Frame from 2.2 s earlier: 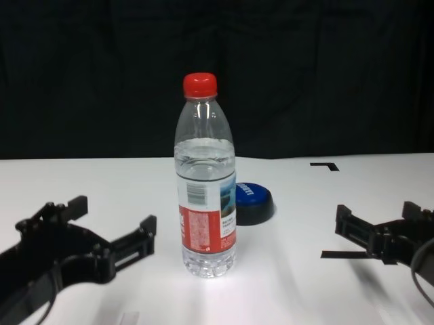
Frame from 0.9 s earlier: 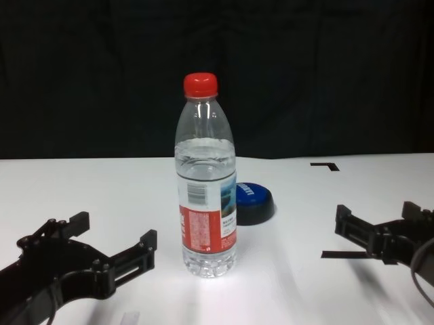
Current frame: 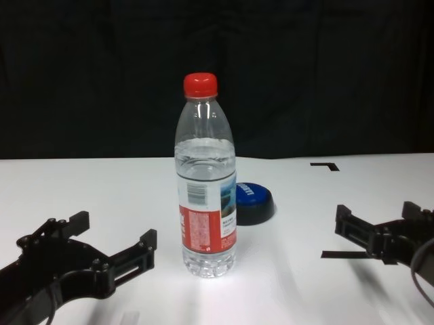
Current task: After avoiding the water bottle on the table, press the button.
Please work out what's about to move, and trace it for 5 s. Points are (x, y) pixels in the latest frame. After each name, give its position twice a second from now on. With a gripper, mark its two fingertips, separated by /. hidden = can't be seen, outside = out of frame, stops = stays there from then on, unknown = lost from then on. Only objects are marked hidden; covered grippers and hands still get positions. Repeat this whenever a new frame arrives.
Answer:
right gripper: (340, 213)/(408, 209) (340, 213)/(408, 209) (340, 213)/(408, 209) (340, 213)/(408, 209) (333, 211)/(395, 207) (339, 203)/(397, 198) (354, 190)/(407, 185) (369, 178)/(417, 173) (371, 179)/(417, 173) (362, 188)/(405, 178) (342, 194)/(382, 180)

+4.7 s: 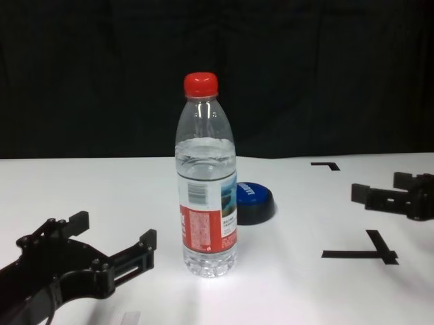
right gripper: (355, 193)/(397, 180) (333, 194)/(372, 180) (311, 195)/(346, 180) (291, 195)/(325, 178) (284, 185)/(318, 169) (277, 176)/(311, 160) (270, 172)/(305, 158) (260, 167)/(295, 154) (252, 158)/(288, 146) (254, 162)/(290, 149) (258, 163)/(295, 151)

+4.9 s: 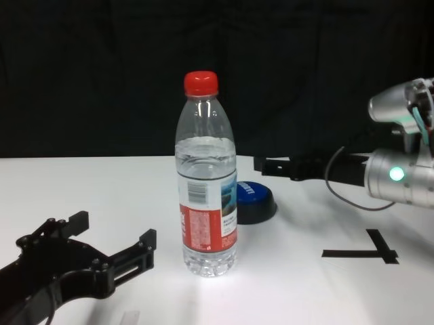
right gripper: (256, 163)/(294, 151) (265, 165)/(302, 153) (258, 165)/(295, 154) (251, 165)/(288, 155) (254, 168)/(291, 158) (257, 171)/(294, 161) (252, 171)/(290, 160) (242, 167)/(281, 158) (242, 172)/(281, 161) (245, 176)/(284, 164) (248, 178)/(288, 166)

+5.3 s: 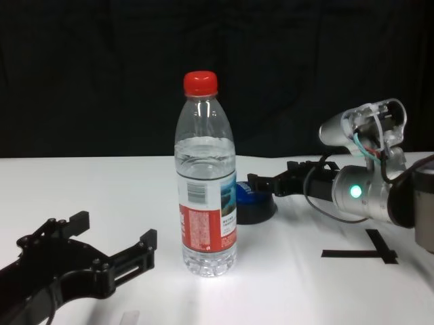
right gripper: (250, 180)/(290, 167) (250, 176)/(290, 165) (255, 165)/(295, 156) (268, 158)/(308, 149) (296, 155)/(338, 146) (325, 150)/(370, 142) (345, 147)/(392, 139) (366, 149)/(414, 143) (384, 158)/(431, 153) (409, 164)/(433, 160) outside

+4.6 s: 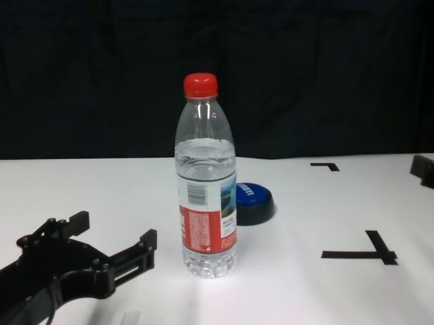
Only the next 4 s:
right gripper: (414, 165)/(433, 161) outside outside outside (412, 191)/(433, 190) (389, 195)/(433, 195) (381, 201)/(433, 201) stops

